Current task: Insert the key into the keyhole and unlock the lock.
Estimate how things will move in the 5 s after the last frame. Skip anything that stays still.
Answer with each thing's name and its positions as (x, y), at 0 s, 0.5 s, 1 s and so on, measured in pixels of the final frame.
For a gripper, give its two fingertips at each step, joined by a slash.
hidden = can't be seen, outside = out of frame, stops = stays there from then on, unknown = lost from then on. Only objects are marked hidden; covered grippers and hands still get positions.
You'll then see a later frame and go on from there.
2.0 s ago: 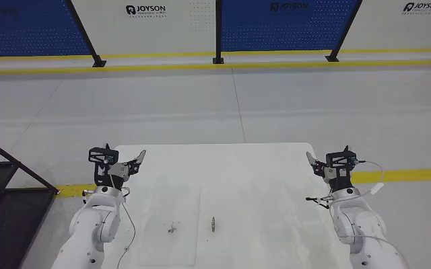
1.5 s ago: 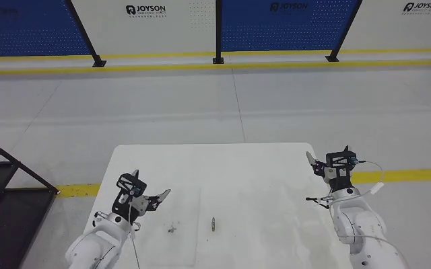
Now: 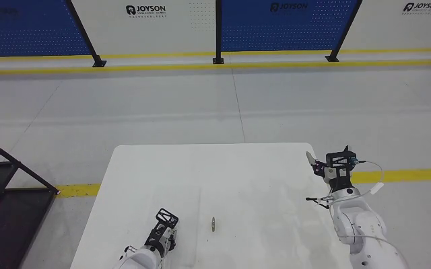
small silver key: hidden hidden hidden hidden hidden (154, 205) (155, 204) (155, 203) (155, 203) (158, 203) (165, 203)
brass padlock: (213, 225) (213, 225) (213, 225) (213, 225) (213, 225) (213, 225) (213, 225) (214, 224) (214, 223) (217, 217) (227, 205)
robot's left gripper: (165, 225)/(178, 233) (171, 226)/(174, 228) (173, 225)/(173, 225) (170, 205)/(170, 205) (154, 204)/(155, 204) (155, 203)/(155, 204) (155, 202)/(155, 202) (155, 202)/(155, 202) (155, 202)/(155, 202) (155, 202)/(155, 202) (165, 201)/(166, 202)
robot's right gripper: (304, 153)/(347, 148) (305, 153)/(347, 148) (304, 153)/(347, 148) (292, 161)/(334, 150) (232, 215)/(261, 185) (224, 224)/(251, 192) (196, 247)/(221, 213) (201, 236)/(226, 211) (208, 223)/(213, 217) (213, 206)/(214, 205) (227, 199)/(228, 199)

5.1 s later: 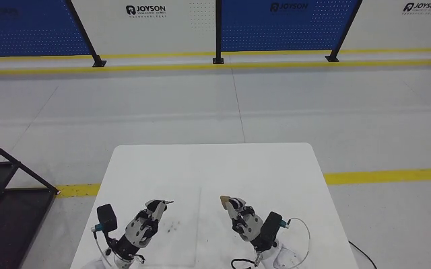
small silver key: (167, 202) (178, 203) (188, 204) (198, 203) (207, 200) (211, 198) stops
brass padlock: (229, 203) (228, 201) (227, 198) (227, 197) (227, 197) (227, 197) (224, 196) (227, 196) (225, 196) (222, 196) (221, 196)
robot's left gripper: (165, 201)/(166, 201) (176, 206)/(176, 206) (182, 206)/(181, 206) (194, 203)/(194, 203) (203, 199)/(203, 199) (206, 196)/(206, 197) (208, 197)/(208, 197) (206, 192)/(207, 205) (206, 195)/(206, 202) (207, 197)/(207, 197) (208, 196)/(209, 201)
robot's right gripper: (227, 199)/(228, 199) (225, 198)/(225, 197) (229, 191)/(229, 190) (226, 192)/(226, 192) (226, 192)/(226, 192) (226, 192)/(226, 192) (223, 191)/(223, 191) (225, 191)/(225, 191) (224, 191)/(223, 191) (218, 192)/(218, 192) (219, 192)/(219, 192)

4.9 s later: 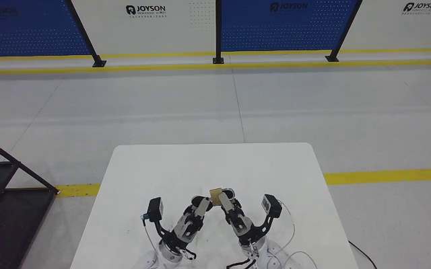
small silver key: (213, 200) (215, 199) (210, 202) (208, 203) (208, 203) (208, 204) stops
robot's left gripper: (208, 198)/(208, 198) (203, 195)/(204, 202) (202, 201)/(202, 210) (203, 202)/(203, 206) (204, 202)/(204, 202) (206, 204)/(207, 204) (204, 205)/(204, 205) (205, 207)/(205, 207) stops
robot's right gripper: (219, 192)/(219, 192) (224, 191)/(224, 191) (218, 194)/(218, 193) (213, 196)/(213, 195) (212, 197)/(212, 196) stops

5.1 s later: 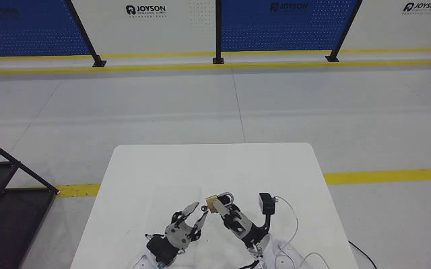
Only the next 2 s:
small silver key: (207, 207) (208, 206) (177, 235) (180, 233) (183, 231)
brass padlock: (218, 202) (218, 201) (181, 227) (183, 225) (185, 223)
robot's left gripper: (197, 201)/(210, 214) (166, 190)/(193, 224) (130, 198)/(153, 224) stops
robot's right gripper: (213, 199)/(213, 199) (213, 198)/(213, 198) (175, 228)/(176, 228) (165, 236)/(178, 225) (177, 227)/(198, 201)

